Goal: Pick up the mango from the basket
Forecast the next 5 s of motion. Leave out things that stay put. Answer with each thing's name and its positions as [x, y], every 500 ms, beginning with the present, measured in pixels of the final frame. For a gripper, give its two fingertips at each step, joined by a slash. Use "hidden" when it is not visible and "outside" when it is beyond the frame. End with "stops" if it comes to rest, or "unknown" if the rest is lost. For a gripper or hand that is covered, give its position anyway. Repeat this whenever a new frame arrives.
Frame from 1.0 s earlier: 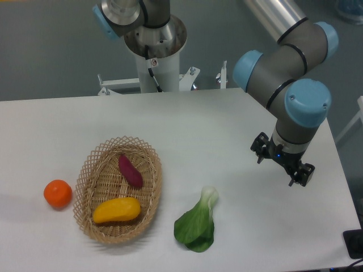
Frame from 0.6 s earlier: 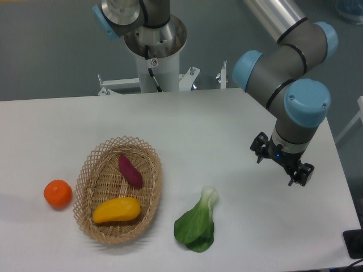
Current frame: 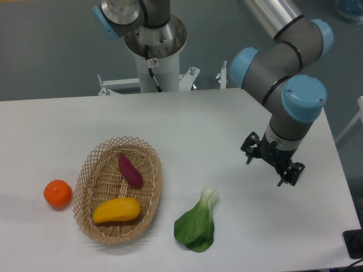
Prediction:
yellow mango: [117, 210] [117, 210] [117, 210] [117, 210] [117, 210] [117, 210] [117, 210] [114, 212] [112, 213] [119, 204] [152, 196]
gripper: [282, 181]/[254, 161] [241, 201]/[213, 180] [203, 209]/[177, 187] [171, 211]/[147, 187] [148, 204]/[128, 180] [140, 210]/[120, 186] [138, 216]/[117, 194] [133, 215]/[117, 197] [127, 209]/[119, 200] [133, 197]/[124, 189] [167, 191]/[155, 183]

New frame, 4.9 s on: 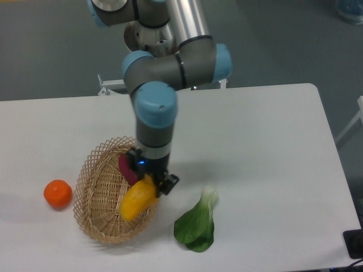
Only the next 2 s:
yellow mango: [139, 198] [196, 190] [241, 184] [264, 184] [273, 181]
gripper: [155, 192]/[143, 184] [212, 185]/[199, 177] [257, 176]/[245, 170] [281, 177]/[268, 170] [287, 175]/[275, 168]

